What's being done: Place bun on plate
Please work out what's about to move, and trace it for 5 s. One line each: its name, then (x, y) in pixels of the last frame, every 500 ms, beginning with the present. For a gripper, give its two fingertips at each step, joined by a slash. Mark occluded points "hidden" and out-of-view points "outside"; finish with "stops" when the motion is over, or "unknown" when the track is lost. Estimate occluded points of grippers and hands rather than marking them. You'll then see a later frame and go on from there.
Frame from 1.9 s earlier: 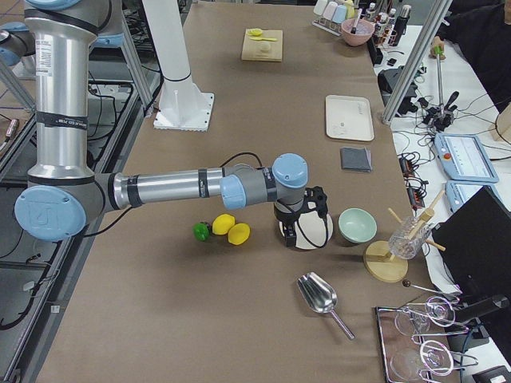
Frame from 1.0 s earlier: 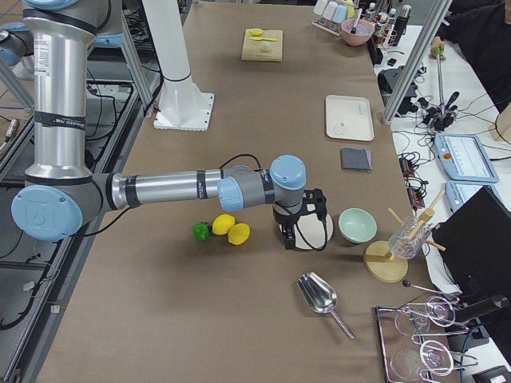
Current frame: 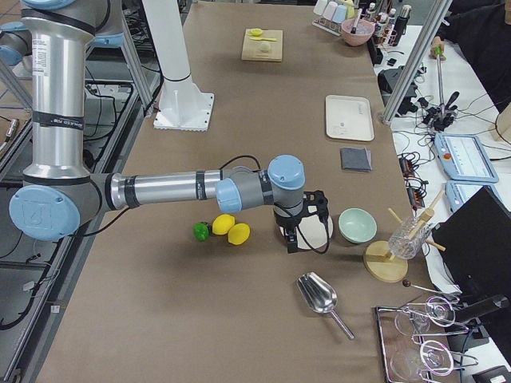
round cream plate: (307, 229) (307, 229) (307, 229) (307, 229) (307, 229) (307, 229) (307, 229) (307, 229) (306, 227) (299, 188) (292, 150)
right gripper: (292, 252)/(291, 243) (291, 252)/(290, 244) (290, 253)/(289, 245) (293, 257)/(292, 249) (295, 257)/(294, 248) (297, 256)/(297, 247) (299, 255)/(299, 245) (297, 255)/(297, 247) (295, 253)/(296, 246) (292, 209)/(292, 203) (288, 166)/(289, 161)

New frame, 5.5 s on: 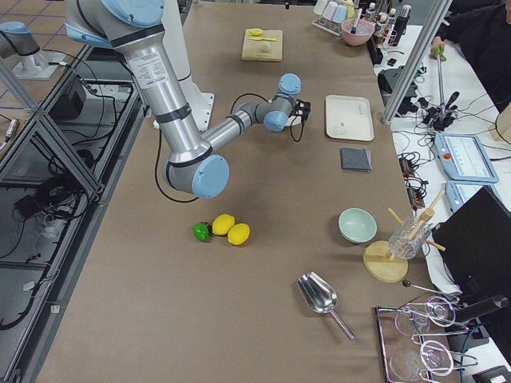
round cream plate: (286, 113) (278, 110) (271, 107) stops
small pale bun: (265, 47) (265, 47) (265, 47) (265, 47) (265, 47) (265, 48) (268, 64) (271, 80) (270, 92) (266, 102) (264, 105)
right gripper: (285, 124)/(285, 120) (278, 122)/(278, 118) (270, 120)/(270, 116) (271, 119)/(271, 114) (273, 118)/(273, 112) (275, 117)/(275, 111) (285, 138)/(286, 132) (295, 159)/(297, 154) (298, 173)/(300, 167) (297, 182)/(298, 175) (297, 187)/(299, 181)
left gripper: (287, 10)/(287, 6) (282, 24)/(282, 19) (276, 38)/(276, 33) (268, 46)/(268, 41) (264, 50)/(264, 45) (265, 52)/(265, 47) (267, 67)/(267, 62) (270, 83)/(270, 78) (269, 96)/(269, 90) (265, 106)/(265, 100) (270, 98)/(270, 93)

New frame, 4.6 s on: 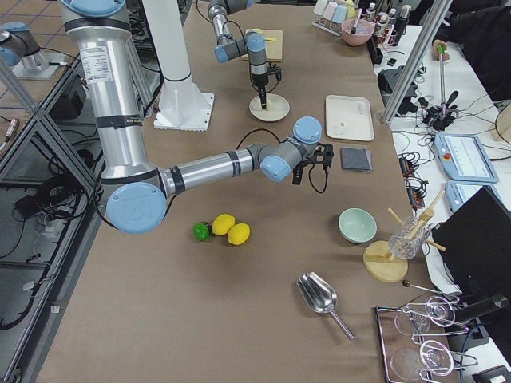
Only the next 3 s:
right gripper: (296, 184)/(298, 178) (298, 189)/(299, 182) (299, 193)/(300, 186) (302, 209)/(302, 202) (304, 236)/(304, 229) (305, 249)/(304, 241) (304, 252)/(304, 244)
left gripper: (263, 109)/(263, 103) (273, 94)/(273, 88) (282, 79)/(282, 74) outside outside outside outside

